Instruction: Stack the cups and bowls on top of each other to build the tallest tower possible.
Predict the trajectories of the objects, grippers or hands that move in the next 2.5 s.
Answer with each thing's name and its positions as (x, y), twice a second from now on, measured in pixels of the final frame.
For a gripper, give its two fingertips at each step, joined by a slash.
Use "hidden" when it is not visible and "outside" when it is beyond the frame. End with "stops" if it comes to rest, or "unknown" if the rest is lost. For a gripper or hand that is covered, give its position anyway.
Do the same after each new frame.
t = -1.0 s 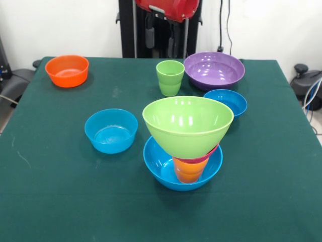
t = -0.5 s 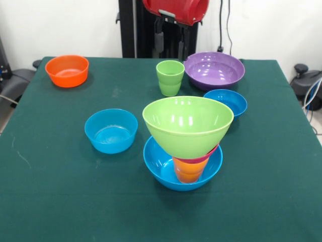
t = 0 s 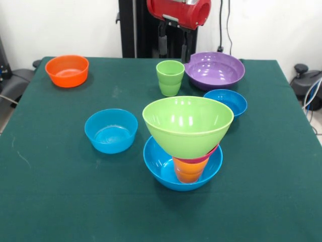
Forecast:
gripper: (184, 62)/(167, 55) (187, 63)/(170, 56) (192, 67)/(176, 61) (194, 69)/(178, 63) (194, 77)/(178, 71) (192, 87)/(177, 81)

